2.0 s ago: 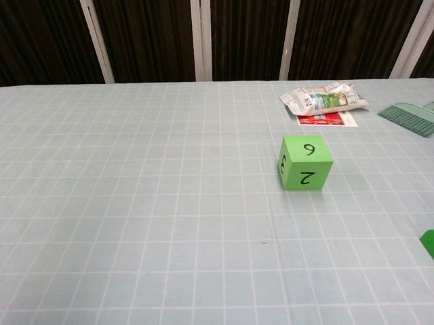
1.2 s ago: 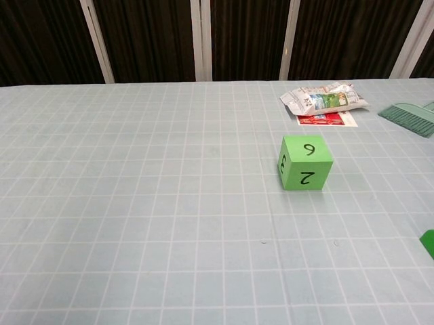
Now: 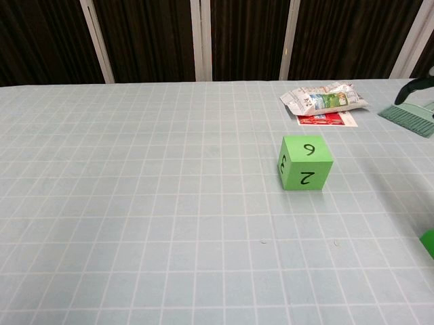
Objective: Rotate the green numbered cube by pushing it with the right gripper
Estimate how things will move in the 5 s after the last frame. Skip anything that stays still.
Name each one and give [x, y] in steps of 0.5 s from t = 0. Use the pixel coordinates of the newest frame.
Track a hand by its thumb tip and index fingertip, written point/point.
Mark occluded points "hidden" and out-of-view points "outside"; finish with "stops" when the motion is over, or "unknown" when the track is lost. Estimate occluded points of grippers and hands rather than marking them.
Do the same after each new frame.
green numbered cube: [304, 162] [304, 162] [304, 162] [299, 160] [295, 157] [278, 157] [260, 154] [257, 152] [261, 152] stops
five-fingered robot hand: [433, 116]/[397, 104] [384, 148]/[355, 139] [358, 156]/[331, 148] [341, 155]/[317, 142] [330, 149]/[308, 135] [301, 147]/[281, 131] [275, 143]/[254, 129] [271, 132]/[250, 121] [280, 124]/[257, 115] [288, 135]/[259, 125] [313, 161]/[279, 150]

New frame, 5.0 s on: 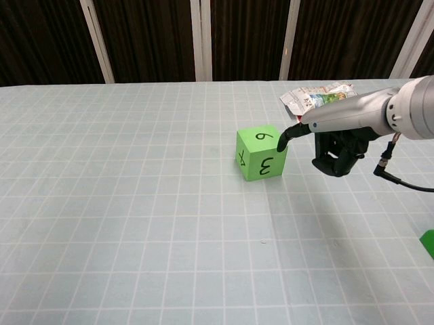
green numbered cube: [261, 152] [261, 152] [260, 150] [259, 146] [260, 144] [261, 144] [255, 141] [245, 138] stops
five-fingered robot hand: [313, 161]/[279, 150] [316, 167]/[285, 156] [309, 159]/[280, 150] [303, 153]/[276, 145] [305, 152]/[279, 144] [307, 149]/[285, 142] [299, 146]/[277, 139] [287, 138]/[266, 132] [292, 129]/[272, 122] [358, 102]/[334, 64] outside

